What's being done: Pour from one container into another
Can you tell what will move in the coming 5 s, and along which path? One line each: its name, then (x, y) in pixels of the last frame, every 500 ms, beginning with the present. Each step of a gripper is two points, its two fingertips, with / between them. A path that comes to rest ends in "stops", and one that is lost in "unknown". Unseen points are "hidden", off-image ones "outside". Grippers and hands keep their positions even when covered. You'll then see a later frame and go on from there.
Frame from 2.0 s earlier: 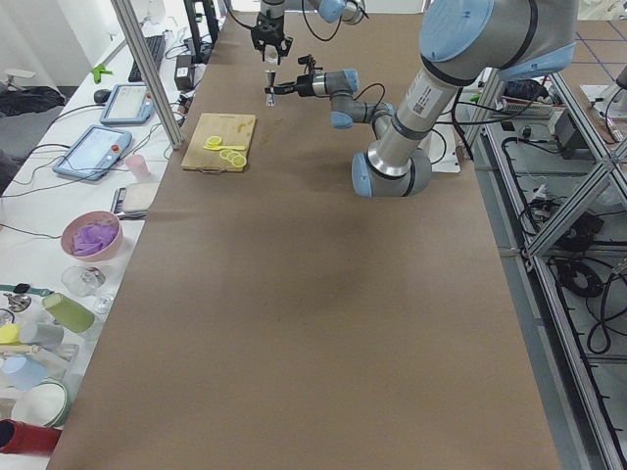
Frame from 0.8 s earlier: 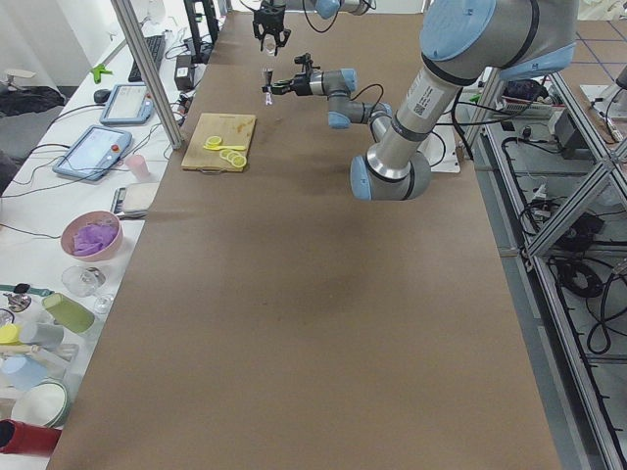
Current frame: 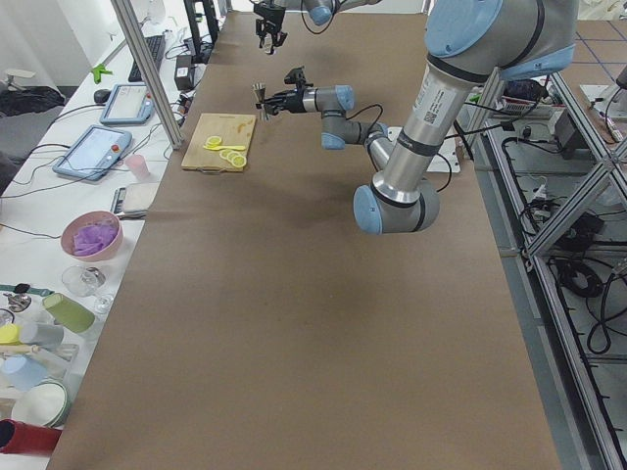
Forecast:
steel jigger: (262, 102) (264, 122) (268, 143) (273, 170) (282, 189) (293, 203) (302, 217) (306, 228) (308, 235) (310, 243) (310, 244)
small clear glass: (268, 45) (273, 48) (277, 50) (279, 51) (281, 57) (283, 67) (286, 74) stops
robot's left gripper: (257, 106)/(260, 104) (259, 124)/(262, 121) (264, 150)/(266, 146) (269, 177)/(271, 173) (276, 198)/(277, 194) (289, 212)/(290, 207) (298, 223)/(298, 218) (302, 234)/(302, 229) (303, 243)/(304, 238) (305, 248)/(306, 242) (306, 249)/(307, 243)
robot's right gripper: (271, 56)/(262, 50) (273, 56)/(266, 51) (276, 57)/(271, 52) (278, 54)/(273, 49) (278, 66)/(273, 61) (281, 77)/(276, 73) (284, 80)/(279, 75) (286, 80)/(281, 75) (287, 81)/(282, 76) (290, 81)/(281, 73) (292, 76)/(282, 68)

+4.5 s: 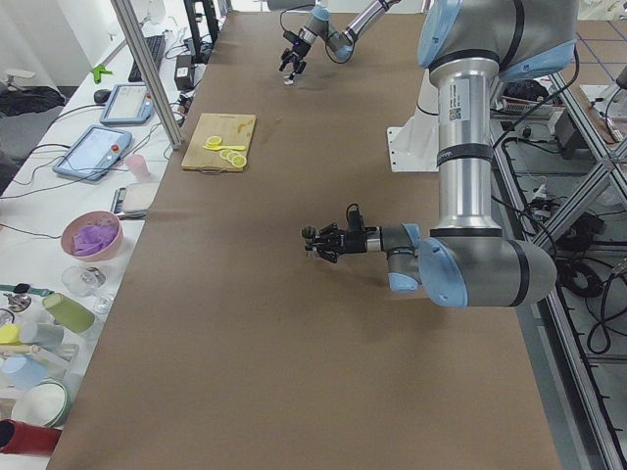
robot's left gripper: (305, 248)/(306, 242) (306, 249)/(307, 244) (307, 249)/(307, 244) (307, 249)/(307, 244) (307, 249)/(307, 244) (307, 249)/(308, 241) (307, 250)/(308, 240) (310, 256)/(311, 234) (310, 252)/(312, 229) (309, 240)/(311, 218) (308, 239)/(310, 216)
robot's right gripper: (290, 80)/(281, 73) (292, 76)/(282, 68) (296, 54)/(287, 47) (302, 32)/(298, 25) (302, 24)/(300, 18) (307, 28)/(307, 21) (307, 23)/(305, 16) (300, 10)/outside (299, 4)/outside (307, 3)/outside (306, 2)/outside

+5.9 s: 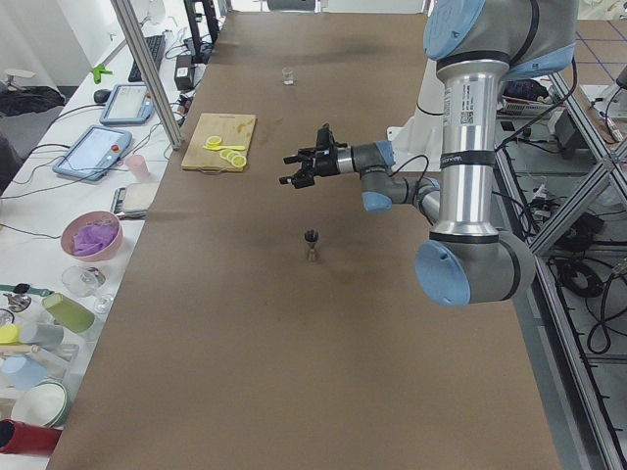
robot's left gripper: (278, 178)/(283, 160) (261, 127)/(267, 114) (256, 111)/(265, 102) (256, 123)/(268, 113) (250, 136)/(264, 124) (230, 167)/(248, 151) (229, 220)/(247, 198) (257, 283)/(271, 253) (296, 337)/(307, 302) (303, 346)/(312, 310) (303, 349)/(311, 312)

